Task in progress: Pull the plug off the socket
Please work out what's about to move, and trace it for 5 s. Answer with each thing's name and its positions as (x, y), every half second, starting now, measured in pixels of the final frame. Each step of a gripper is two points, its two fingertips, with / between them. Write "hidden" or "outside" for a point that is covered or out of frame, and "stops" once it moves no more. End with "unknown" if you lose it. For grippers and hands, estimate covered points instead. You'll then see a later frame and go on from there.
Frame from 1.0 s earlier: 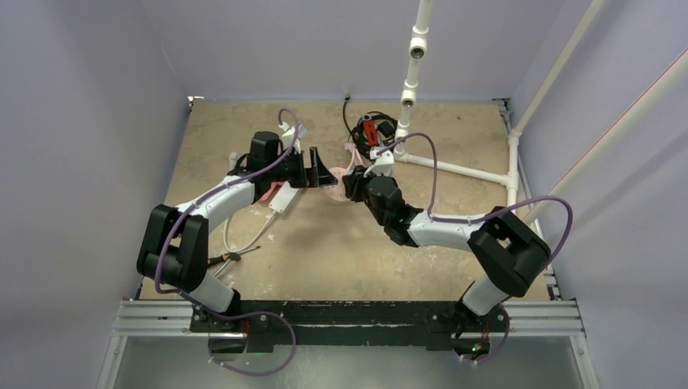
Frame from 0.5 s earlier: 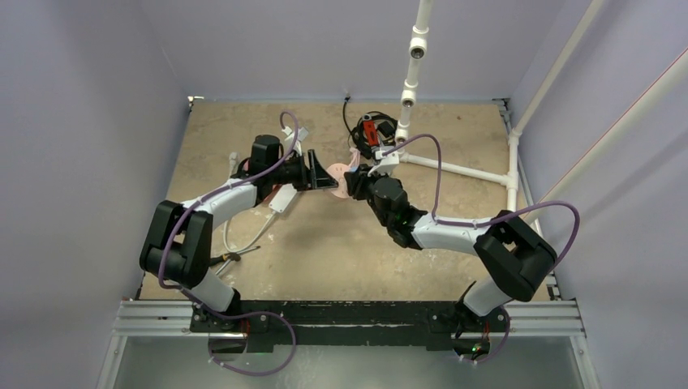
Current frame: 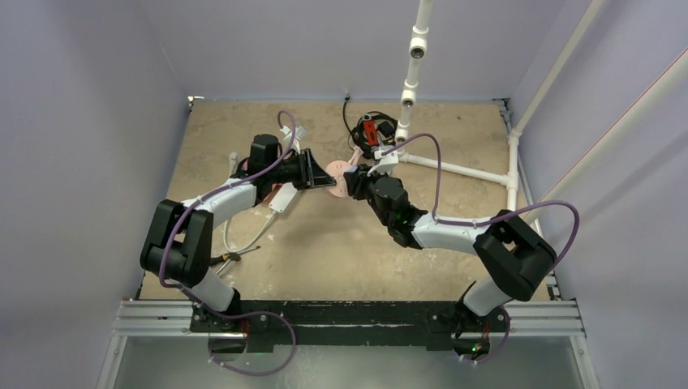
round pink socket: (340, 178) (339, 177) (334, 180) (336, 180) (334, 182) (334, 183) (337, 190) (346, 204) (348, 211) stops
robot's left gripper: (332, 184)/(336, 183) (332, 183)/(335, 182) (328, 185)/(331, 184) (328, 185)/(332, 184) (327, 187)/(331, 187) (325, 187)/(329, 186) (325, 187)/(329, 187) (338, 203)/(342, 203) (328, 206)/(347, 206) (275, 152)/(301, 152) (267, 154)/(295, 154)
robot's right gripper: (346, 172)/(353, 171) (347, 170)/(354, 169) (339, 176)/(347, 175) (344, 173)/(352, 172) (340, 178)/(348, 177) (341, 175)/(349, 175) (349, 166)/(357, 165) (350, 163)/(358, 163) (350, 163)/(358, 163) (323, 175)/(331, 173) (304, 199)/(313, 195)

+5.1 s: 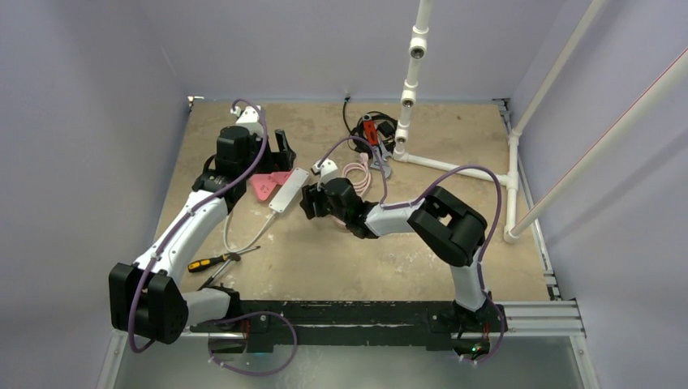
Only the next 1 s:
robot's left gripper: (267, 154)/(295, 154) (255, 149)/(285, 150) (233, 160)/(267, 160)
robot's right gripper: (301, 202)/(316, 194) (312, 186)/(338, 176) (388, 145)/(417, 151)

